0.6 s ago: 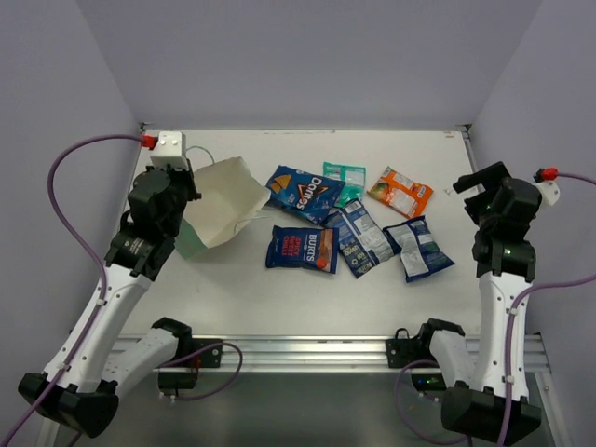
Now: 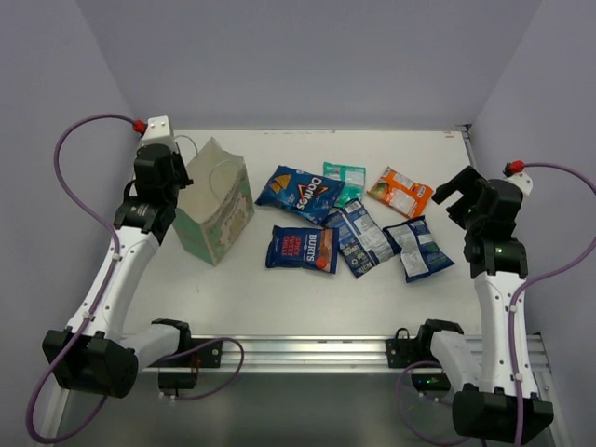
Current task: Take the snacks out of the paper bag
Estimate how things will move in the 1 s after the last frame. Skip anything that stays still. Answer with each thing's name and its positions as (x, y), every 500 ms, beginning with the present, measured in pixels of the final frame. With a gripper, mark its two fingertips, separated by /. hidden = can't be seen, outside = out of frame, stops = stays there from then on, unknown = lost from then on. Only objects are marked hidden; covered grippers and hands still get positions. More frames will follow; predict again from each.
robot's left gripper: (174, 166)/(181, 164) (161, 167)/(194, 162) (129, 159)/(172, 152)
robot's right gripper: (440, 188)/(468, 211) (436, 181)/(468, 199) (452, 151)/(494, 162)

